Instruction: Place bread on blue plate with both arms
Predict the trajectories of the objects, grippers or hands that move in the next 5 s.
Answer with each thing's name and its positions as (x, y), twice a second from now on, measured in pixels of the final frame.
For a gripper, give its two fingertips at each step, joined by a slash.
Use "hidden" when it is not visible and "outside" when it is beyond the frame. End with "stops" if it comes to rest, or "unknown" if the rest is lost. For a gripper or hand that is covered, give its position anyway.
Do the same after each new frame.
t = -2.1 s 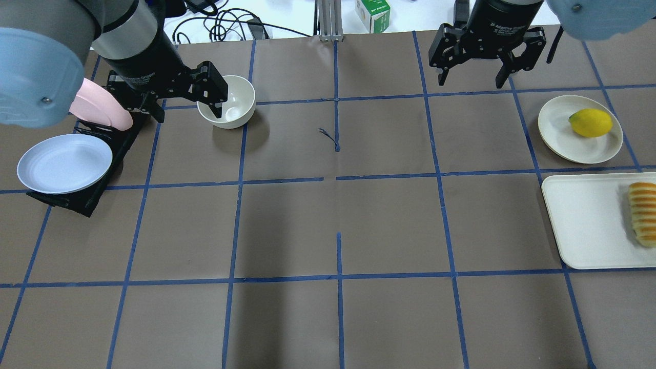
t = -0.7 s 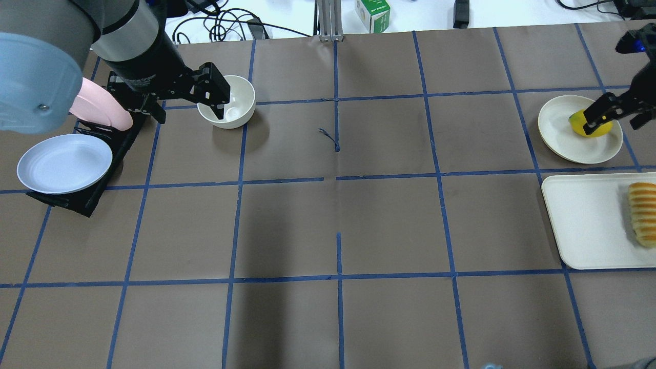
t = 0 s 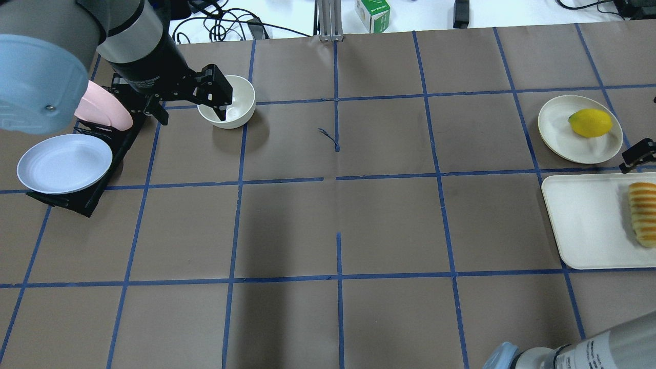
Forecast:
ridged bread loaf: (645, 213) (645, 213) (645, 213) (648, 213) (650, 209) (647, 204) (635, 198) (617, 190) (603, 184) (596, 181) (581, 175)
robot's left gripper: (169, 120)/(222, 116) (168, 121)/(221, 116) (167, 120)/(220, 115) (167, 120)/(220, 115) (167, 120)/(220, 115) (167, 120)/(220, 115) (160, 119)/(213, 114) (79, 118)/(131, 105) outside/(37, 123) outside/(27, 155) outside/(32, 165)
robot's right gripper: (627, 178)/outside (635, 206)/outside (632, 211)/outside (640, 212)/outside (649, 206)/(655, 206) (647, 203)/(653, 203) (634, 196)/(638, 196) (611, 186)/(615, 186) (595, 180)/(600, 180) (591, 178)/(596, 178) (575, 170)/(580, 170)

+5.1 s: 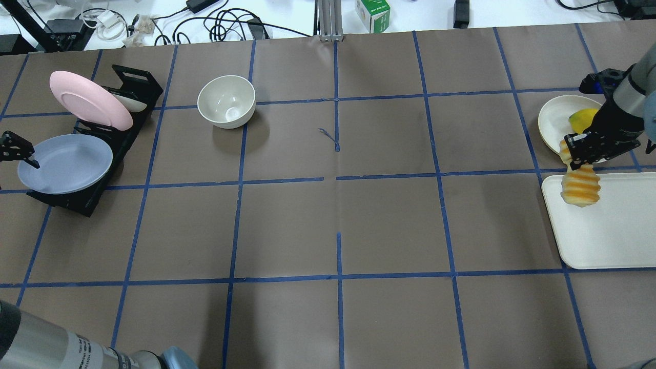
ridged bread loaf: (579, 174) (571, 169) (564, 165) (561, 158) (555, 150) (542, 143) (537, 141) (536, 141) (525, 138) (488, 133) (447, 130)
blue plate: (65, 164) (65, 164) (63, 166) (61, 171) (70, 175) (133, 176) (201, 180) (259, 179) (313, 171) (326, 169) (336, 168)
robot's left gripper: outside/(32, 166) (11, 185)/(32, 172) (20, 180)/(21, 180) (10, 187)/(10, 187) (18, 191)/(18, 191) (82, 189)/(82, 189) (159, 194)/(159, 194) (220, 186)/(220, 186) (285, 191)/(285, 191) (305, 187)/(305, 187) (309, 179)/(318, 168)
robot's right gripper: (573, 169)/(578, 169) (564, 165)/(569, 164) (559, 159)/(564, 159) (553, 152)/(559, 152) (548, 142)/(554, 142) (537, 137)/(542, 137) (532, 135)/(538, 135) (532, 135)/(537, 135) (529, 127)/(534, 127) (482, 117)/(487, 117) (443, 122)/(448, 123)

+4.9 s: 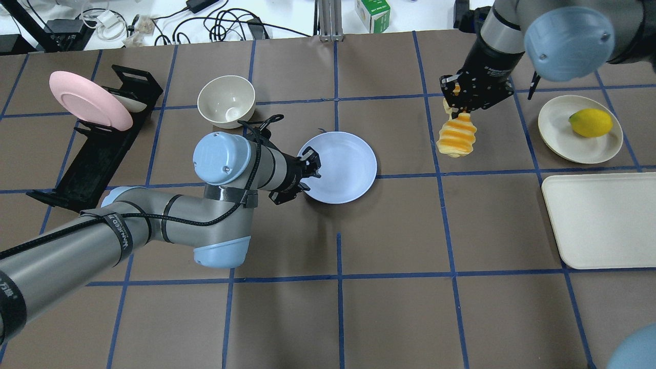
ridged bread loaf: (456, 128) (391, 142) (355, 161) (340, 171) (346, 166) (356, 163) stops
robot's left gripper: (308, 182)/(316, 173) (288, 155)/(319, 128) (212, 121)/(263, 112) (187, 118)/(241, 115) (183, 118)/(238, 116) (183, 116)/(238, 113) (182, 113)/(236, 110) (184, 109)/(238, 106) stops
robot's right gripper: (451, 120)/(456, 121) (386, 134)/(391, 134) (352, 153)/(357, 153) (336, 169)/(340, 169) (322, 154)/(353, 157) (322, 148)/(359, 151) (362, 110)/(402, 111) (422, 82)/(472, 79) (436, 100)/(487, 97) (437, 92)/(489, 91) (436, 87)/(488, 86)

